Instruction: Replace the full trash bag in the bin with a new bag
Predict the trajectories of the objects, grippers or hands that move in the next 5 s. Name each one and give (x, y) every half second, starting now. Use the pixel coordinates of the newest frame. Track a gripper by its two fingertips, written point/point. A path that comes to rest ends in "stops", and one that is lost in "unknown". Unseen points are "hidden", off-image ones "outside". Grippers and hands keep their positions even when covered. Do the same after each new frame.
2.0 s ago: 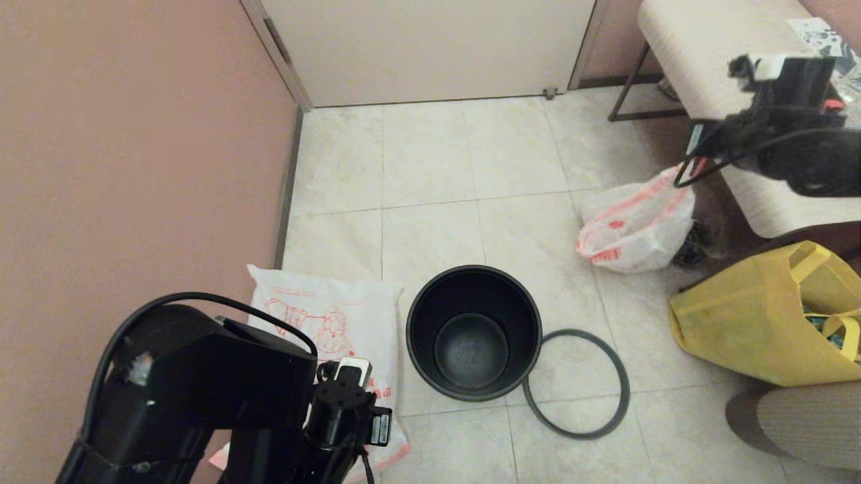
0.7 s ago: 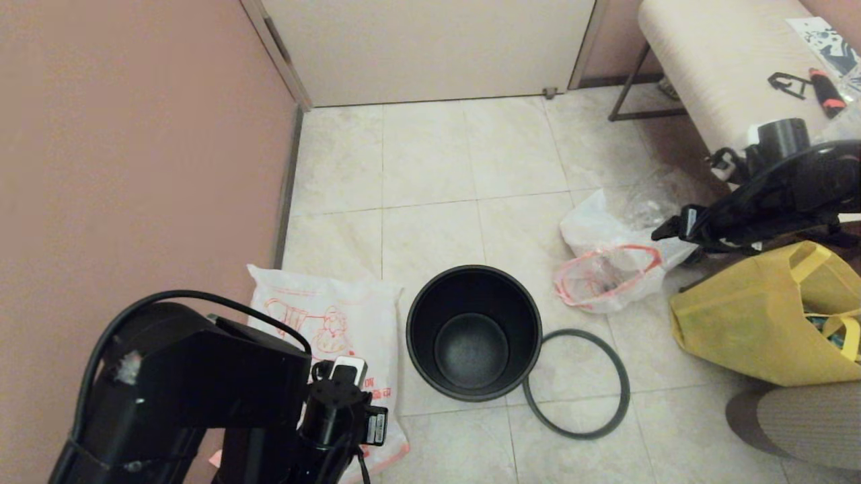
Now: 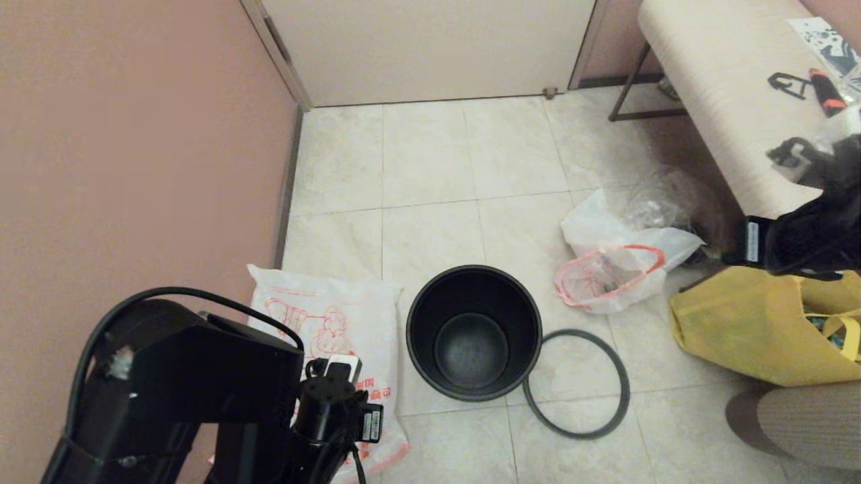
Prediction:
robot's left gripper: (362, 396)/(363, 397) (361, 396)/(362, 396) (359, 395)/(360, 395) (359, 397)/(360, 397) (358, 395)/(359, 395) (358, 396)/(359, 396) (363, 394)/(364, 394) (376, 365)/(377, 365) (392, 344)/(394, 344) (378, 335)/(401, 343) (380, 339)/(415, 345)
robot's right gripper: (726, 256)/(728, 257) outside outside outside outside outside stops

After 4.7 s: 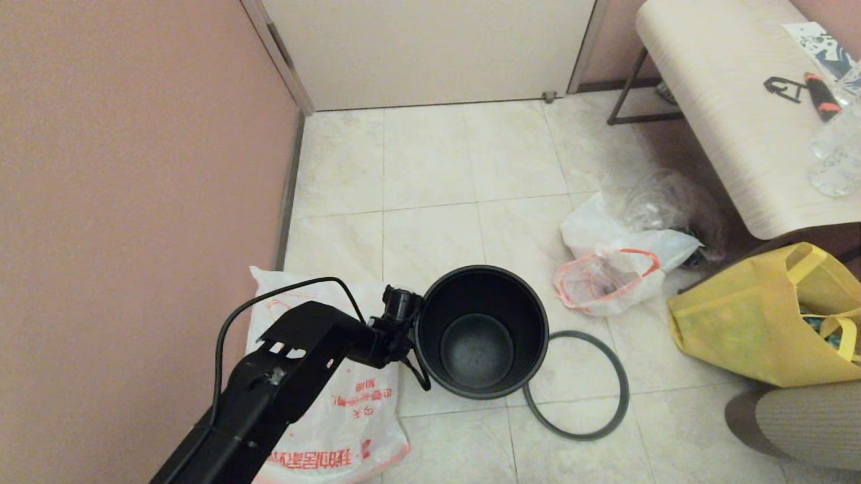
empty white bag with red print: (320, 378) (320, 378) (320, 378) (320, 378) (320, 378) (320, 378) (320, 380) (320, 391) (331, 392) (356, 389) (407, 385)
robot's left gripper: (374, 334)/(403, 341) (380, 334)/(419, 339) (368, 324)/(412, 326) (364, 316)/(405, 317) (362, 331)/(401, 337) (362, 342)/(386, 347) (370, 341)/(371, 341) (352, 354)/(353, 354) (318, 357)/(319, 357) (332, 382)/(333, 382) (430, 349)/(431, 350)

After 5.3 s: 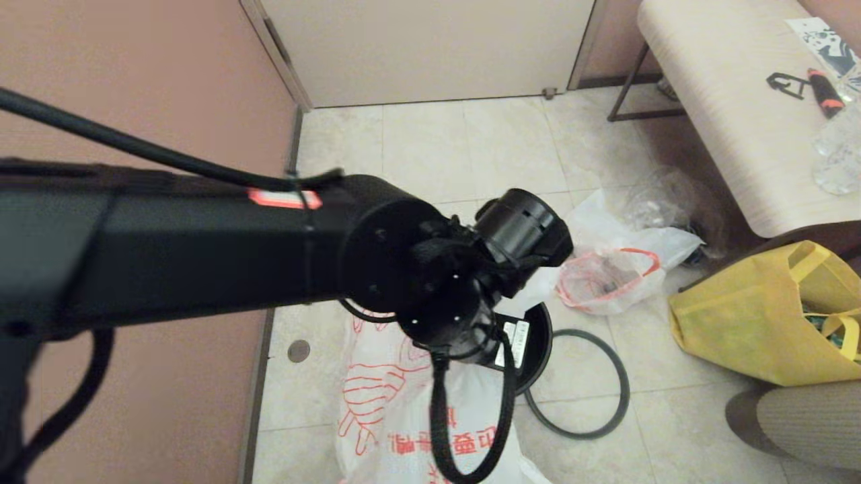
empty white bag with red print: (441, 387) (453, 382) (464, 377) (465, 374) stops
robot's left gripper: (482, 344)/(484, 345) (505, 344)/(506, 344) (492, 324)/(493, 324) (491, 336)/(492, 336) (480, 325)/(506, 340) (473, 325)/(514, 345) (456, 299)/(474, 304) (395, 262)/(396, 262) (365, 269)/(387, 266) (372, 278)/(408, 267) (386, 290)/(422, 272)

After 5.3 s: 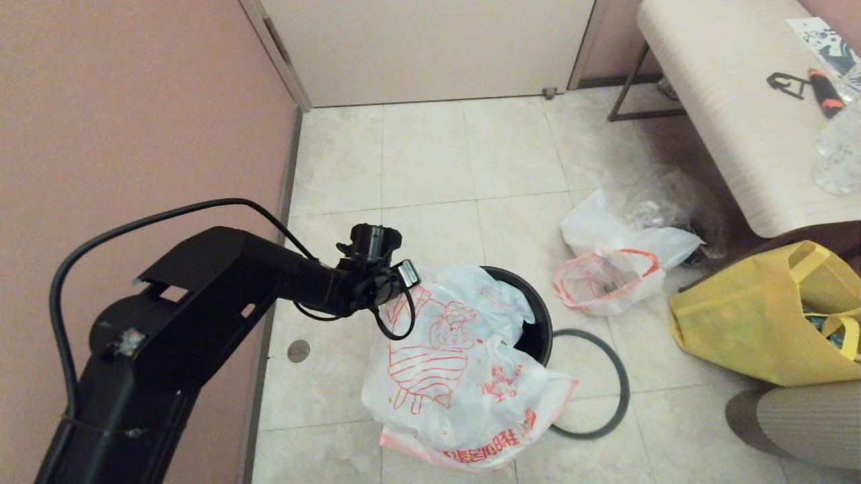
empty white bag with red print: (461, 370) (465, 373) (468, 377) (469, 384) stops
robot's left gripper: (393, 287)/(415, 275) (412, 299)/(412, 298) (438, 324)/(439, 324) (473, 319)/(474, 319) (471, 346)/(472, 346) (456, 327)/(456, 328) (455, 325)/(456, 325) (456, 316)/(478, 326) (438, 321)/(480, 332) (403, 369)/(435, 376) (382, 409)/(383, 409)

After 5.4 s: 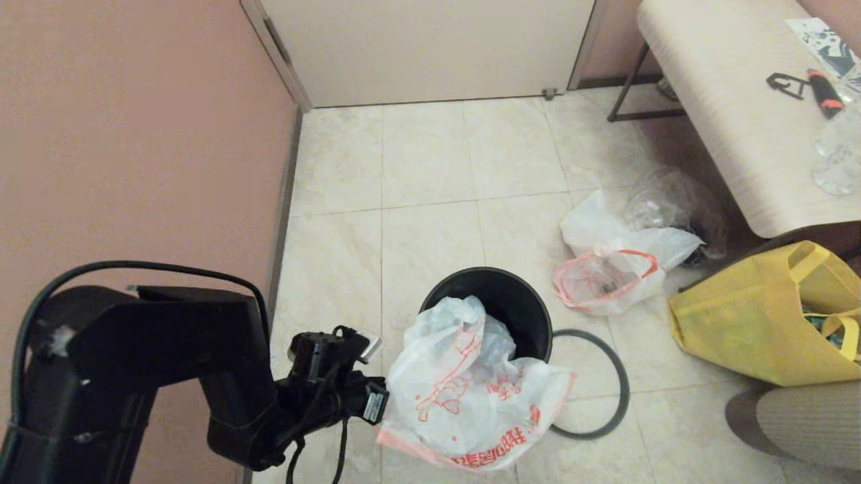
empty white bag with red print: (470, 389) (473, 390) (476, 389) (476, 389) (476, 389) (475, 390) (474, 391) (479, 385) (488, 375) (497, 365) (502, 348)
robot's left gripper: (383, 385)/(389, 388) (377, 391)/(400, 410) (376, 397)/(401, 426) (366, 395)/(391, 428) (390, 403)/(416, 444) (402, 396)/(424, 429) (415, 421)/(416, 422) (409, 432)/(409, 433) (443, 395)/(444, 396) (467, 341)/(468, 342) (488, 280)/(489, 280)

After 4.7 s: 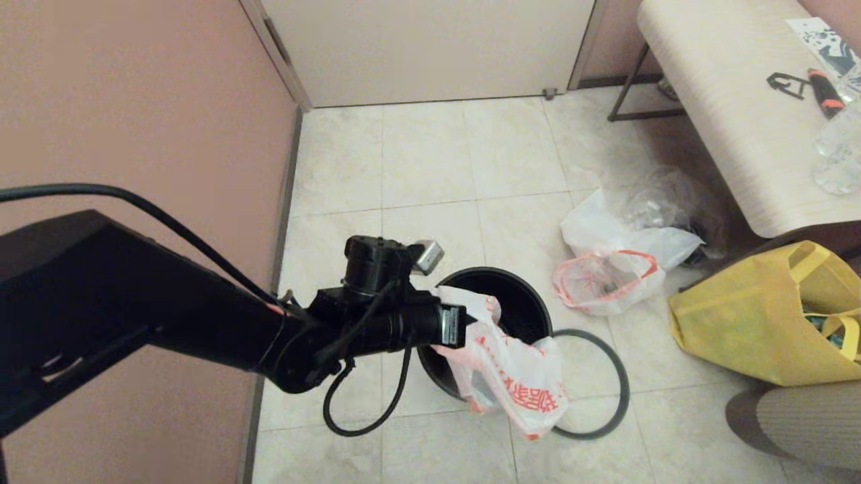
empty white bag with red print: (500, 362) (504, 341) (512, 312) (507, 312) (492, 294) (489, 293) (481, 292) stops
robot's left gripper: (475, 317)/(476, 317) (494, 265)/(495, 265) (485, 244)/(486, 244) (464, 250)/(465, 250) (443, 243)/(444, 242) (437, 244)/(438, 244) (423, 248)/(424, 248) (420, 247)/(420, 247) (407, 249)/(413, 247) (394, 263)/(426, 247) (354, 318)/(396, 295)
robot's right gripper: outside outside (764, 376)/(765, 376) (662, 367)/(664, 367) (611, 346)/(636, 341) (579, 308)/(618, 295) (548, 283)/(589, 267) (535, 280)/(553, 272) (538, 285)/(539, 284) (550, 270)/(551, 270) (556, 269)/(557, 269)

